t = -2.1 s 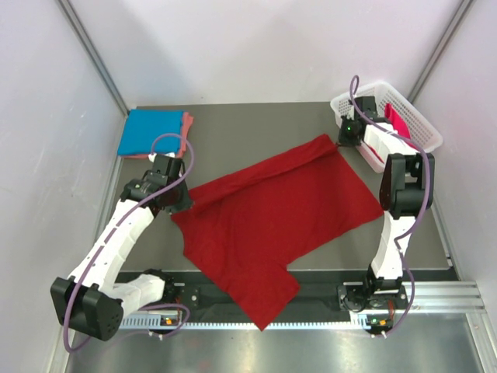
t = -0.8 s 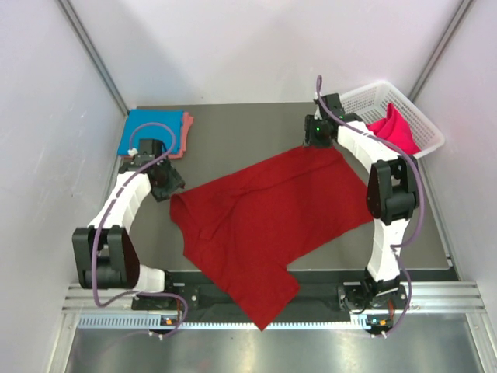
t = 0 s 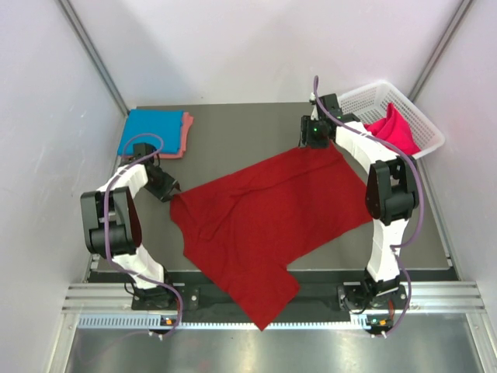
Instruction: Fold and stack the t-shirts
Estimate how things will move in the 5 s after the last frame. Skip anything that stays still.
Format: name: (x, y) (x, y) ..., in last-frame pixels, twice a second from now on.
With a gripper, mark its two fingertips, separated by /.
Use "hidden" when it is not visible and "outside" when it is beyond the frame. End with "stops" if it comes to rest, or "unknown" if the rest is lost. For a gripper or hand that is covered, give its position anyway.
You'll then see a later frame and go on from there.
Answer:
dark red t-shirt: (271, 218) (270, 218) (256, 217) stops
robot's left gripper: (173, 198)/(179, 191) (172, 198)/(172, 198) (154, 196)/(161, 189) (161, 184)/(170, 176) (188, 190)/(197, 184) (188, 191)/(198, 185) (188, 191)/(198, 185) (188, 192)/(197, 186) (193, 195)/(202, 190) (195, 196)/(206, 191) (198, 191)/(205, 188)
robot's right gripper: (299, 147)/(310, 147) (299, 147)/(310, 148) (302, 151)/(312, 151) (321, 162)/(329, 165) (318, 155)/(325, 160) (325, 155)/(326, 155) (325, 154)/(326, 155) (328, 152)/(334, 155) (322, 159)/(322, 159) (312, 149)/(320, 151) (309, 152)/(317, 153)

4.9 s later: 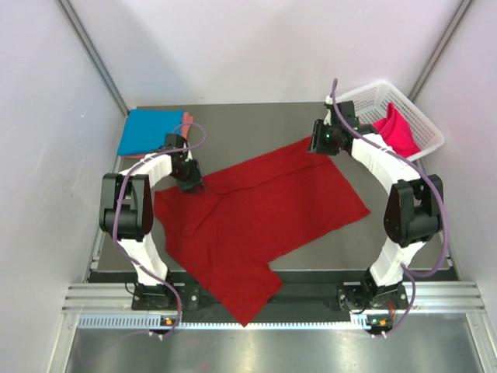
robot's left gripper: (198, 192)/(205, 189) (201, 190)/(206, 188) (203, 190)/(203, 190) (212, 194)/(212, 194) (224, 211)/(228, 209) (197, 192)/(209, 186) (178, 197)/(182, 194) (174, 201)/(178, 198) stops
robot's right gripper: (309, 150)/(317, 151) (309, 153)/(317, 154) (308, 153)/(316, 154) (307, 153)/(315, 155) (307, 164)/(315, 165) (296, 162)/(306, 164) (226, 209)/(235, 212) (219, 206)/(225, 208) (220, 211)/(226, 213) (219, 214)/(222, 215) (227, 214)/(228, 215)

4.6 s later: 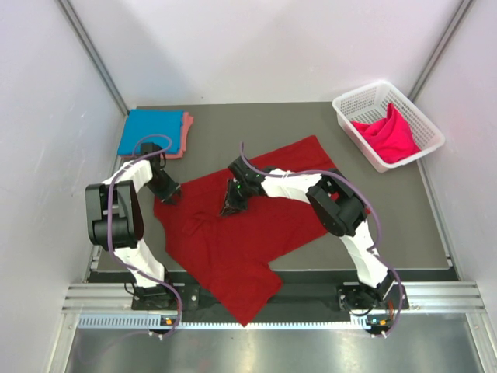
robot's left gripper: (175, 203)/(180, 199) (175, 203)/(180, 199) (175, 203)/(179, 199) (175, 203)/(181, 198) (156, 194)/(169, 183) (153, 201)/(162, 192) (156, 196)/(160, 192) (149, 194)/(159, 185) (153, 188)/(162, 183) (153, 196)/(162, 192) (156, 196)/(159, 195)
robot's right gripper: (221, 215)/(222, 215) (228, 213)/(229, 213) (234, 218)/(235, 218) (240, 214)/(243, 214) (269, 162)/(279, 162) (292, 145)/(303, 146) (295, 142)/(306, 143) (305, 138)/(315, 140) stops

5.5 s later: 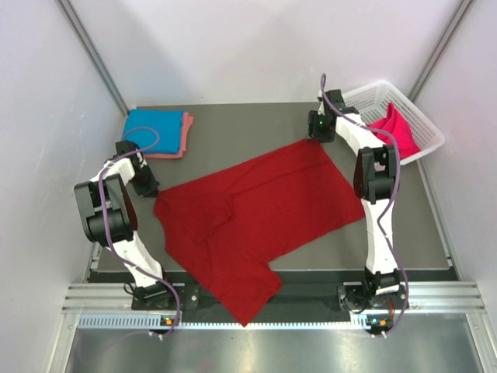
dark red t-shirt: (256, 217) (256, 217) (256, 217) (254, 214) (249, 197) (248, 193) stops
robot's left gripper: (158, 195)/(158, 195) (158, 195)/(159, 195) (159, 195)/(159, 195) (158, 192)/(159, 192) (156, 176)/(156, 176) (141, 176)/(155, 168) (181, 179)/(191, 176) (228, 266)/(237, 269) (230, 288)/(239, 290) (224, 293)/(233, 295) (221, 288)/(233, 289)
robot's right gripper: (307, 141)/(318, 142) (308, 137)/(319, 137) (309, 138)/(314, 138) (312, 134)/(312, 134) (308, 120)/(308, 120) (300, 113)/(312, 118) (311, 108)/(332, 113) (312, 168)/(335, 170) (317, 184)/(340, 186) (316, 185)/(339, 186) (317, 189)/(340, 191)

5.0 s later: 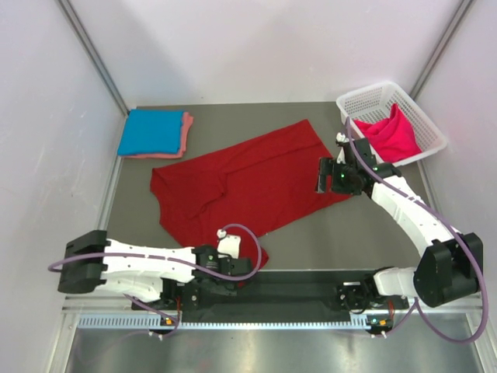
dark red t-shirt: (248, 193) (248, 193) (248, 193) (248, 193) (248, 192) (248, 191) (248, 191) (248, 189) (248, 183) (248, 176) (245, 175)
robot's left gripper: (221, 288)/(233, 289) (216, 275)/(225, 274) (219, 279)/(226, 279) (223, 280)/(223, 280) (232, 260)/(232, 260) (228, 259)/(228, 259) (224, 259)/(224, 259) (219, 252)/(219, 252) (207, 222)/(207, 222) (189, 195)/(189, 195) (182, 179)/(182, 179)
robot's right gripper: (317, 189)/(340, 191) (316, 190)/(339, 191) (316, 190)/(339, 191) (317, 189)/(340, 190) (339, 189)/(355, 193) (358, 188)/(368, 194) (354, 193)/(361, 198) (357, 193)/(357, 193) (354, 178)/(354, 179) (346, 161)/(346, 161) (331, 147)/(332, 147)

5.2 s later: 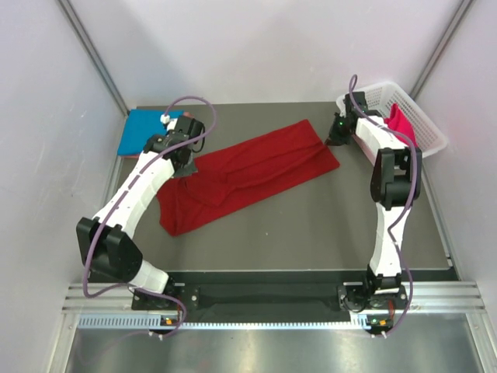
robot's left gripper: (180, 174)/(180, 174) (179, 163)/(179, 163) (177, 160)/(177, 160) (174, 161)/(174, 161) (172, 163)/(172, 163) (172, 165)/(172, 165) (174, 158)/(174, 158) (171, 161)/(180, 161) (161, 161)/(177, 158) (172, 213)/(186, 205) (174, 213)/(175, 211)
robot's right gripper: (326, 144)/(327, 144) (325, 141)/(325, 142) (323, 142)/(324, 143) (322, 141)/(323, 141) (321, 140)/(323, 141) (320, 140)/(322, 140) (320, 139)/(322, 140) (317, 138)/(324, 142) (316, 142)/(332, 146) (321, 156)/(340, 160) (317, 165)/(334, 172)

